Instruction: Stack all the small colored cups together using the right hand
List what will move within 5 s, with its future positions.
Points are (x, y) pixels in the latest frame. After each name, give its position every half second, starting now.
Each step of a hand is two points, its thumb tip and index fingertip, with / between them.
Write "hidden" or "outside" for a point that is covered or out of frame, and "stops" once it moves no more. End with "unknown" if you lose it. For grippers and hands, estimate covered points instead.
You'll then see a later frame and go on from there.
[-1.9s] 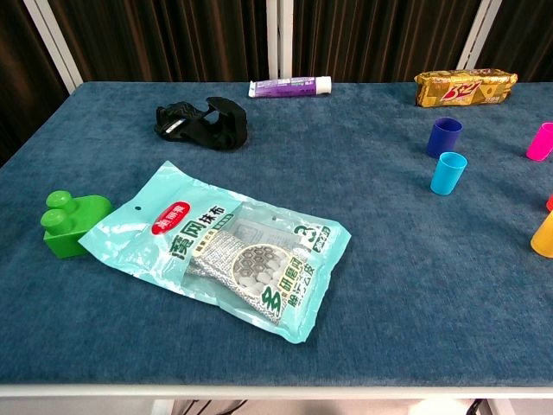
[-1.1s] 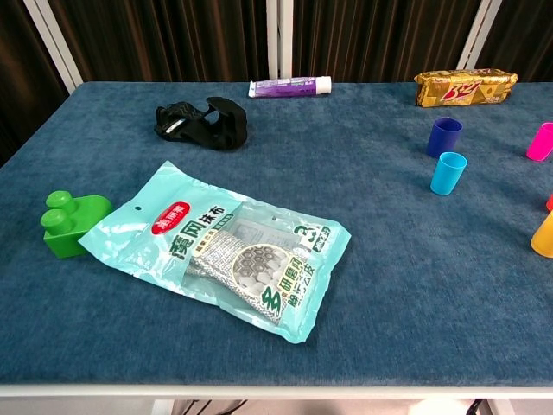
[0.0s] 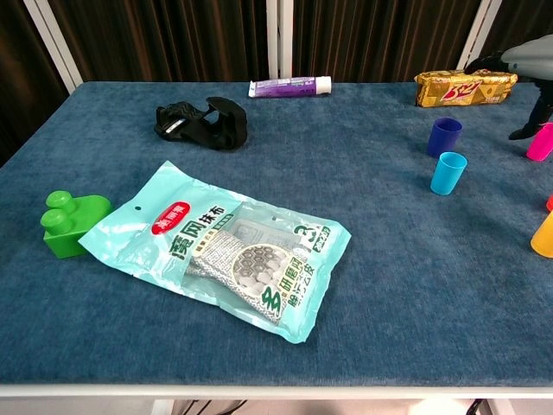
dark blue cup: (444, 137) (444, 137) (444, 137) (444, 137) (447, 135) (473, 87) hidden hidden hidden hidden hidden
gray and black robot hand: (510, 137)/(466, 72) (472, 146)/(427, 85) (456, 151)/(417, 105) (449, 150)/(423, 118) (448, 145)/(434, 124) (475, 101)/(461, 74) outside outside outside (551, 182)/(544, 126) (551, 204)/(535, 140)

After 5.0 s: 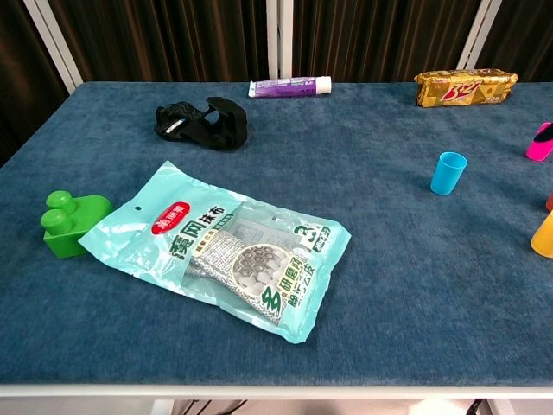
gray and black robot hand: (551, 204)/(535, 140) (551, 249)/(527, 190) (551, 248)/(528, 214) (551, 243)/(543, 219) outside outside outside (527, 165)/(479, 107) (490, 180)/(450, 132) (462, 187)/(434, 154) (456, 182)/(437, 161)

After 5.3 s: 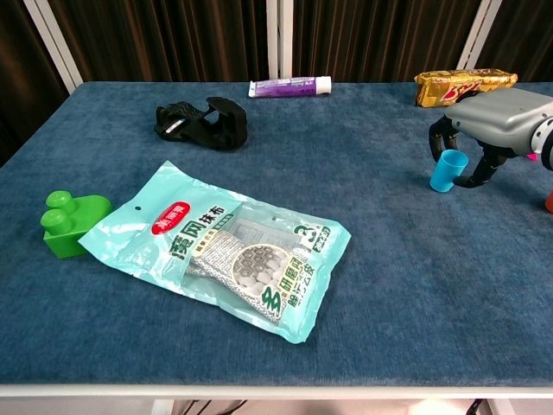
light blue cup: (448, 170) (485, 130) (550, 145) hidden hidden hidden hidden hidden hidden hidden hidden
gray and black robot hand: (454, 181)/(437, 161) (490, 142)/(473, 120) (551, 150)/(550, 127) outside outside outside outside outside (551, 156)/(538, 117) (550, 158)/(537, 130) (546, 152)/(535, 132)

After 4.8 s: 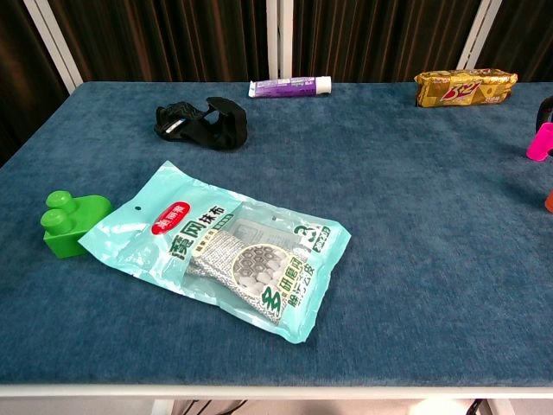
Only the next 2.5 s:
pink cup: (543, 142) (539, 141) (544, 126) (551, 109) hidden hidden
gray and black robot hand: (549, 153)/(537, 131) (542, 150)/(531, 133) (549, 137)/(540, 118) outside outside outside

